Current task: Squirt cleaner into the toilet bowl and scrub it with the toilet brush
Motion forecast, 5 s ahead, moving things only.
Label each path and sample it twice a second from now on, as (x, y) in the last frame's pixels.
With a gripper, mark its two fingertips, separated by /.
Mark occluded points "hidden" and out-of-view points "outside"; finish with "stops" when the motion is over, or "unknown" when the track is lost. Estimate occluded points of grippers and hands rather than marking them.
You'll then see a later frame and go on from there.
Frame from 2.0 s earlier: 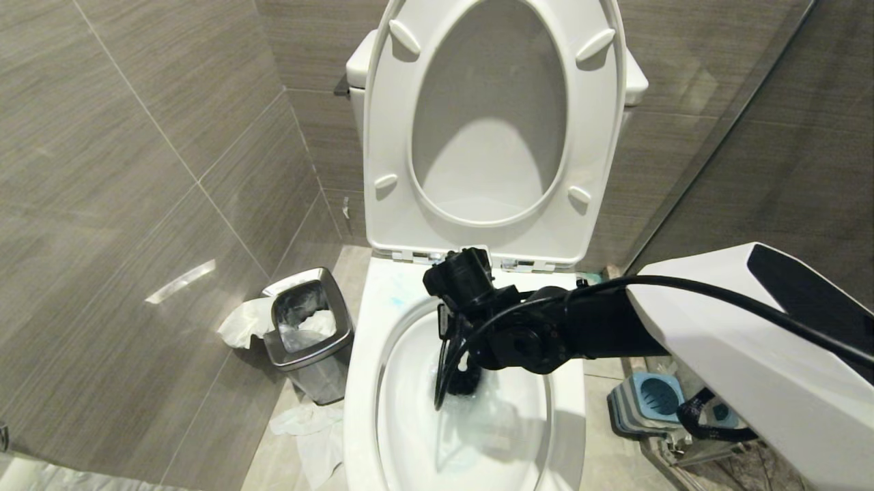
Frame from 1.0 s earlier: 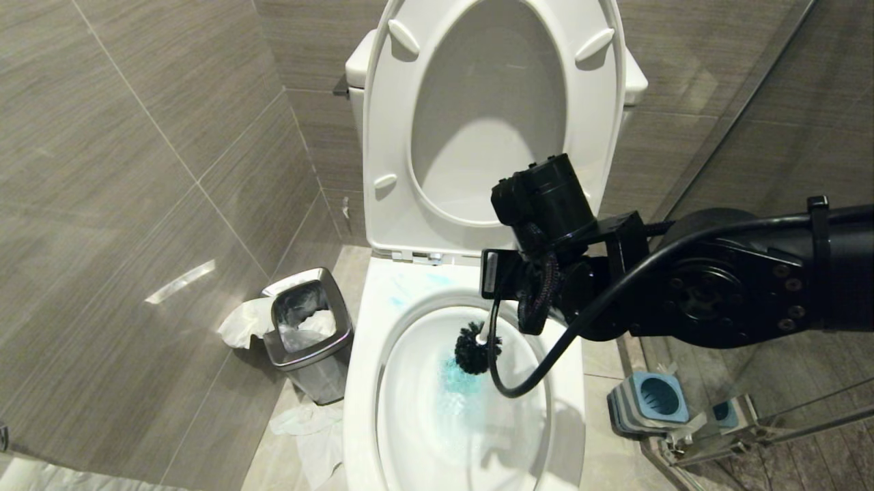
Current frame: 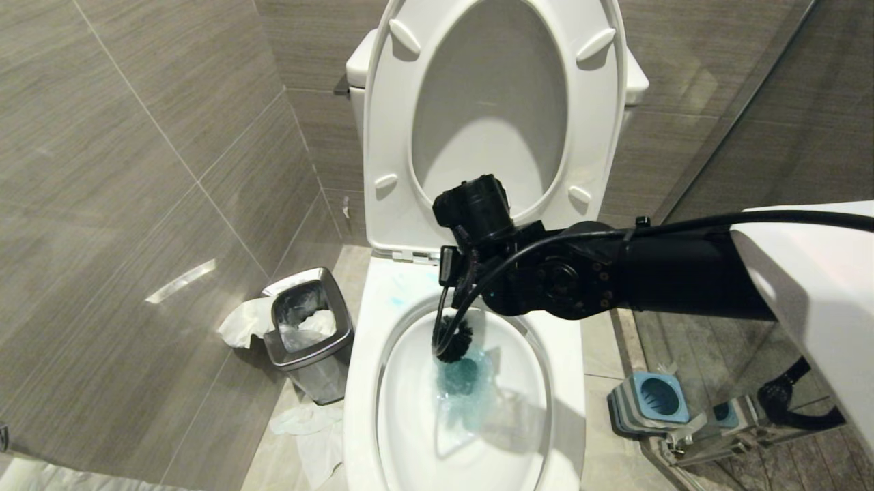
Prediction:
toilet brush with white handle and black bristles: (468, 289) (454, 338) (497, 353) (525, 314) (470, 316) (455, 331) (505, 346) (518, 310) (498, 340) (495, 361) (530, 335)
robot's right gripper: (468, 259)/(478, 259) (440, 322)/(450, 321) (509, 350)/(520, 349) (538, 287)/(549, 287) (473, 259)/(483, 259) (442, 317)/(453, 316) (514, 325)/(525, 324) (515, 274)/(526, 274) (454, 291)/(465, 291) (491, 360)/(503, 357) (544, 317)/(556, 317)

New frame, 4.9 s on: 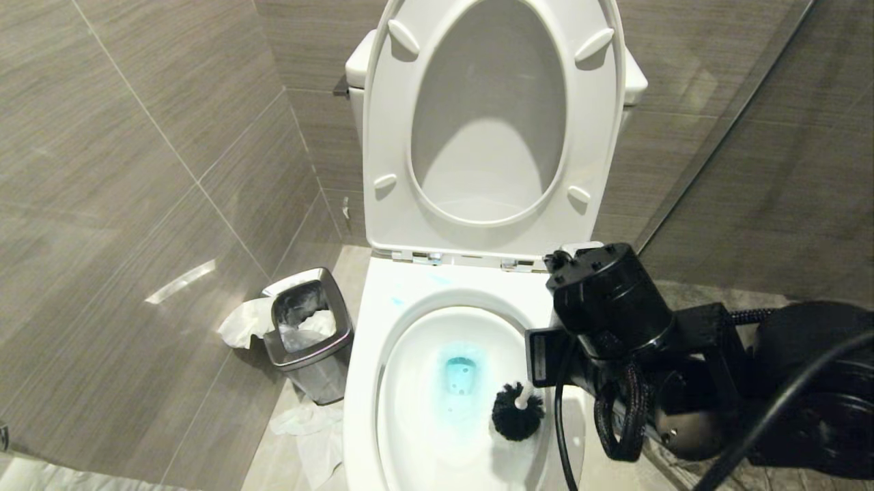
toilet brush with white handle and black bristles: (544, 349) (494, 294) (479, 311) (470, 331) (485, 309) (494, 297) (471, 325) (473, 315) (504, 282) (515, 329) (474, 374)
robot's right gripper: (544, 333)/(556, 332) (497, 274)/(507, 274) (476, 289)/(486, 289) (467, 313)/(476, 312) (478, 288)/(488, 287) (493, 277)/(503, 276) (466, 306)/(475, 305) (467, 307)/(477, 306) (501, 269)/(513, 268) (512, 316)/(523, 314) (469, 365)/(480, 363)

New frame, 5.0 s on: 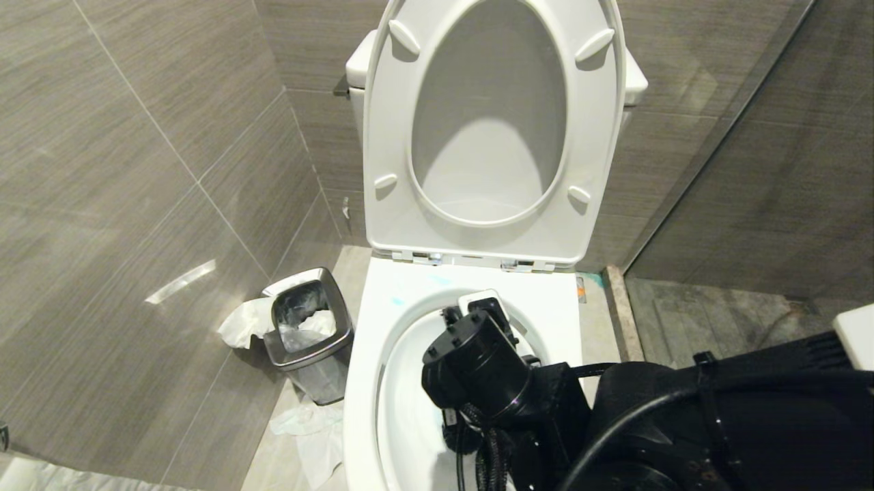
toilet brush with white handle and black bristles: (474, 374) (434, 349) (452, 313) (482, 311) (509, 319) (492, 304) (475, 288) (480, 323) (449, 318) (447, 296) (470, 310)
robot's right gripper: (469, 365)/(480, 363) (427, 329)/(437, 328) (452, 290)/(462, 290) (478, 282)/(488, 282) (507, 309)/(518, 308) (462, 289)/(473, 289) (466, 261)/(476, 260) (481, 305)/(492, 304) (428, 322)/(441, 320) (444, 266)/(454, 266) (484, 292)/(495, 291)

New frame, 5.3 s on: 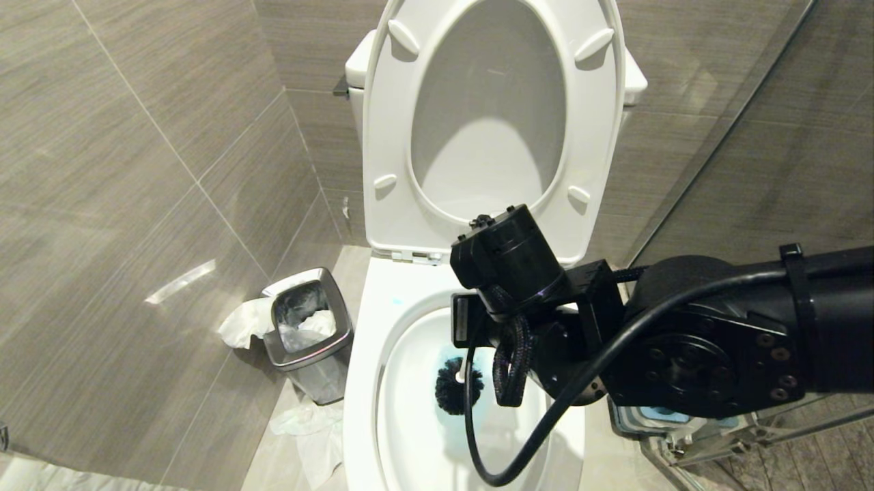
toilet brush with white handle and black bristles: (485, 319) (479, 329) (473, 339) (481, 310) (478, 321) (474, 331) (485, 326) (503, 307) (483, 299) (495, 318) (504, 321)
robot's right gripper: (479, 302)/(490, 302) (493, 298)/(503, 298) (477, 321)/(486, 320) (485, 275)/(495, 275) (489, 268)/(498, 268) (473, 307)/(482, 306) (477, 307)/(486, 306) (493, 291)/(504, 289) (467, 291)/(479, 289) (476, 325)/(487, 322) (505, 310)/(515, 308)

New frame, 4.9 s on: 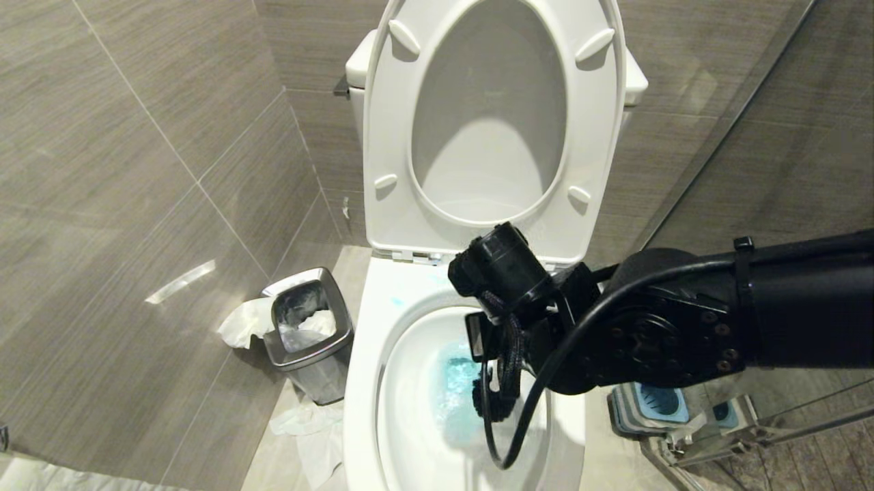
toilet brush with white handle and black bristles: (504, 333) (494, 295) (449, 292) (436, 328) (499, 349) (525, 324) (492, 340) (460, 356) (458, 347) (464, 333) (461, 336)
robot's right gripper: (498, 319)/(509, 317) (493, 274)/(503, 273) (444, 276)/(454, 275) (432, 318)/(443, 315) (508, 347)/(520, 344) (517, 294)/(528, 294) (427, 292)/(437, 291) (436, 342)/(448, 340) (501, 306)/(512, 306) (473, 305)/(483, 304) (458, 330)/(466, 329)

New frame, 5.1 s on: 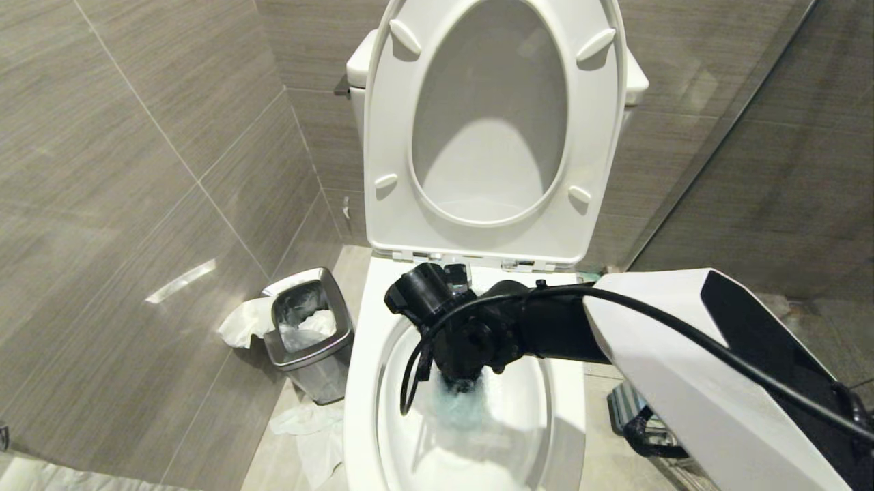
toilet brush with white handle and black bristles: (460, 337) (481, 270) (506, 251) (530, 252) (548, 259) (584, 252) (671, 252) (758, 251) (755, 272) (746, 295) (739, 315)
robot's right gripper: (458, 327)/(466, 327) (480, 268)/(490, 268) (521, 235)/(534, 236) (532, 238)/(546, 239) (543, 262)/(557, 261) (586, 228)/(602, 229) (750, 205)/(768, 206) (788, 221)/(806, 224) (771, 276)/(787, 280) (775, 294)/(789, 298) (748, 304)/(760, 307)

